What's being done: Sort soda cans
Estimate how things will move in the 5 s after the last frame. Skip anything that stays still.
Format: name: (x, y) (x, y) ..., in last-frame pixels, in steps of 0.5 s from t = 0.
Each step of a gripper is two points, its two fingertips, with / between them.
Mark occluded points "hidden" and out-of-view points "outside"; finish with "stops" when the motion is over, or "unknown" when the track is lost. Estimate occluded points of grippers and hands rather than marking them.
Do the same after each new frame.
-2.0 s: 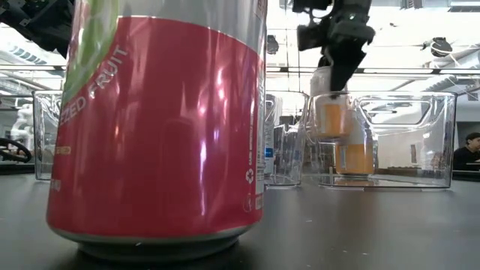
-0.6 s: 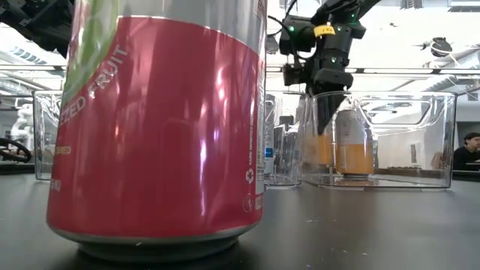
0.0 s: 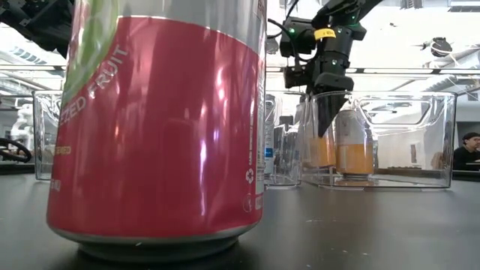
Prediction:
left gripper: (73, 65)/(94, 52) (73, 65)/(94, 52) (73, 65)/(94, 52) (73, 65)/(94, 52) (73, 65)/(94, 52) (73, 65)/(94, 52) (74, 64)/(94, 52) (75, 60)/(95, 48) (77, 52)/(97, 40) stops
right gripper: (320, 138)/(313, 133) (318, 143)/(315, 137) (319, 145)/(316, 139) (319, 142)/(314, 134) (317, 117)/(303, 102) (329, 77)/(313, 55) (353, 50)/(344, 21) (384, 35)/(383, 1) (409, 39)/(404, 3) (414, 35)/(412, 0) (413, 34)/(411, 0)

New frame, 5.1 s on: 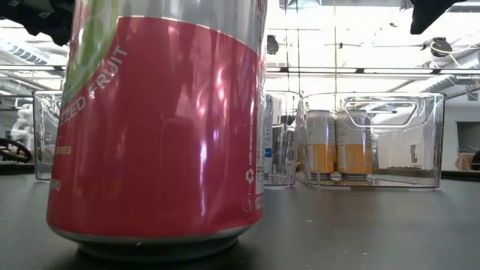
red and silver soda can: (161, 116) (161, 116) (161, 116) (163, 116) (166, 116) (170, 116) stops
right gripper: (413, 34)/(411, 0) (417, 32)/(414, 0) (421, 30)/(418, 0) (425, 28)/(422, 0) (431, 24)/(428, 0) (437, 21)/(434, 0) (440, 19)/(436, 0) (438, 18)/(435, 0) stops

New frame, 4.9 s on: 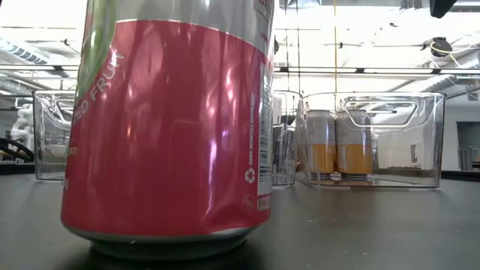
red and silver soda can: (173, 116) (173, 116) (173, 116) (172, 116) (177, 115) (188, 112) (199, 104) (192, 28) (178, 17) (159, 73) (163, 113)
left gripper: outside outside outside (139, 18)/(203, 34) (193, 28)/(180, 43) (236, 44)/(167, 56) (249, 55)/(175, 64) outside (185, 21)/(167, 22) (165, 77)/(155, 76) (162, 115)/(168, 115)
right gripper: (434, 17)/(431, 0) (434, 17)/(431, 0) (433, 16)/(430, 0) (429, 16)/(426, 0) (428, 16)/(425, 0) (427, 16)/(425, 0) (427, 16)/(425, 0) (421, 12)/(415, 0) (407, 9)/(397, 0) (390, 15)/(377, 0) (365, 25)/(347, 0)

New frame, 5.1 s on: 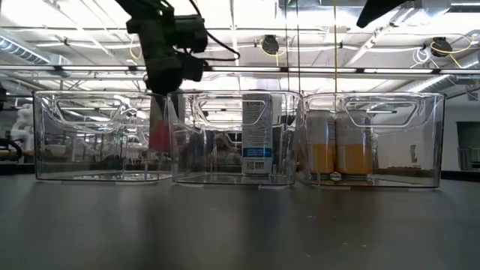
red and silver soda can: (165, 120) (167, 128) (170, 137) (171, 142) stops
clear plastic bin: (107, 137) (110, 137) (113, 137) (115, 137) stops
left gripper: (163, 121)/(173, 121) (164, 128)/(174, 128) (166, 135)/(176, 134) (167, 140)/(178, 138) (166, 128)/(181, 124) (121, 95)/(136, 89) outside outside outside outside outside
right gripper: (359, 27)/(341, 0) (359, 27)/(341, 0) (359, 28)/(341, 0) (359, 28)/(341, 0) (359, 28)/(341, 0) (356, 26)/(337, 0) (354, 24)/(335, 0) (352, 22)/(333, 0) (350, 21)/(331, 0) stops

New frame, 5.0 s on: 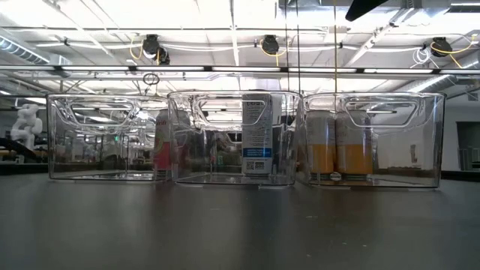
red and silver soda can: hidden hidden hidden hidden hidden hidden (31, 29) (107, 61) (117, 94) (127, 126) (131, 140)
left gripper: outside outside outside outside outside outside outside (101, 46)/(107, 48) (110, 82)/(118, 82) (119, 118)/(130, 117) (124, 133)/(136, 131)
right gripper: (348, 19)/(329, 0) (348, 19)/(329, 0) (347, 19)/(329, 0) (347, 19)/(329, 0) (346, 18)/(328, 0) (346, 18)/(327, 0) (335, 24)/(316, 0) (327, 35)/(308, 12) (326, 38)/(305, 14) (326, 40)/(303, 17) (325, 41)/(301, 18)

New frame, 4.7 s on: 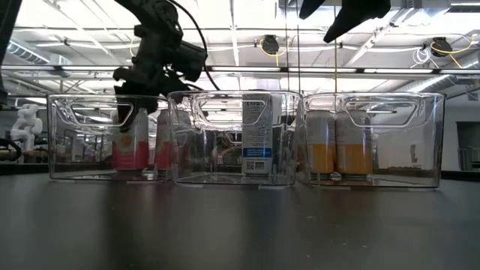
left gripper: (123, 133)/(135, 130) (125, 133)/(136, 131) (127, 134)/(138, 131) (129, 134)/(139, 132) (134, 140)/(144, 137) (128, 127)/(148, 122) outside outside outside outside outside
right gripper: (325, 41)/(301, 18) (325, 42)/(300, 18) (324, 42)/(300, 18) (324, 42)/(299, 19) (324, 43)/(299, 19) (324, 43)/(299, 19) (326, 43)/(303, 20) (327, 44)/(306, 22) (329, 44)/(310, 23) (331, 43)/(307, 16) (332, 41)/(304, 9)

